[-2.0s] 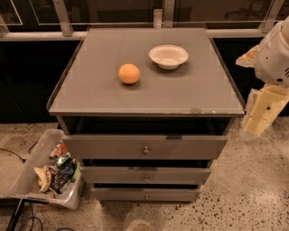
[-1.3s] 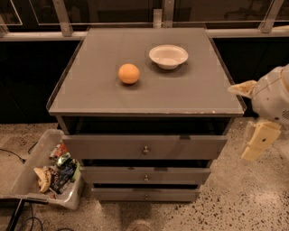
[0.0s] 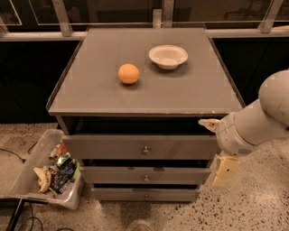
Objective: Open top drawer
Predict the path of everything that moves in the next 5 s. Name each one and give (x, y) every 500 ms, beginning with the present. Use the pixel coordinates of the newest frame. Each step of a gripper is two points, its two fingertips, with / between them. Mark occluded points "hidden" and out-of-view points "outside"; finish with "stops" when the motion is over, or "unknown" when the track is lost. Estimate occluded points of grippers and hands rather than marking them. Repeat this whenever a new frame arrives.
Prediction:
robot gripper with yellow fingers: (199, 122)/(216, 185) (193, 122)/(205, 183) (186, 123)/(193, 181) (188, 122)/(192, 178) (187, 123)/(192, 178) (186, 125)/(191, 177) (185, 125)/(190, 176) (183, 127)/(188, 173) (182, 131)/(184, 161) (182, 133)/(182, 152) (182, 135)/(182, 152)

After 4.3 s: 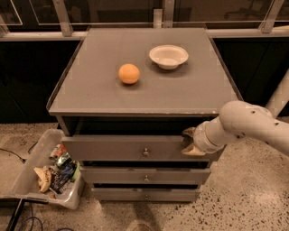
gray top drawer: (145, 136) (145, 137) (144, 139) (144, 139) (144, 141) (144, 141) (144, 142) (144, 144) (144, 146) (144, 148) (144, 149)
robot gripper with yellow fingers: (182, 133)/(182, 152) (182, 134)/(182, 152) (182, 138)/(182, 155) (183, 138)/(183, 155) (183, 140)/(183, 157) (183, 141)/(183, 157) (183, 141)/(183, 158) (184, 144)/(184, 162) (185, 147)/(184, 166) (185, 150)/(185, 170) (186, 152)/(185, 172)

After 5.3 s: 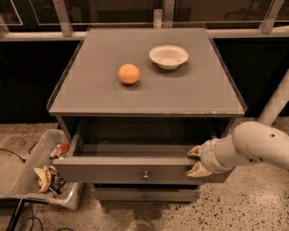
gray top drawer: (144, 150) (144, 150) (144, 150) (144, 154) (144, 157) (143, 160) (143, 162) (143, 162) (143, 162) (143, 163) (143, 167)
robot gripper with yellow fingers: (187, 154)/(186, 174) (187, 153)/(187, 176) (188, 153)/(189, 178) (190, 160)/(190, 184) (191, 168)/(191, 189) (191, 172)/(191, 194) (191, 175)/(191, 197) (191, 176)/(191, 198) (191, 176)/(191, 198) (192, 176)/(193, 198) (196, 183)/(196, 205)

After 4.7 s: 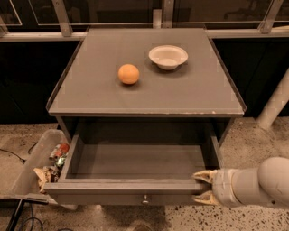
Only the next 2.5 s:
gray top drawer: (143, 163) (143, 168) (143, 171) stops
robot gripper with yellow fingers: (192, 176)/(193, 199) (197, 185)/(196, 207) (198, 190)/(197, 213) (198, 190)/(197, 213) (198, 190)/(197, 213) (203, 174)/(211, 226)

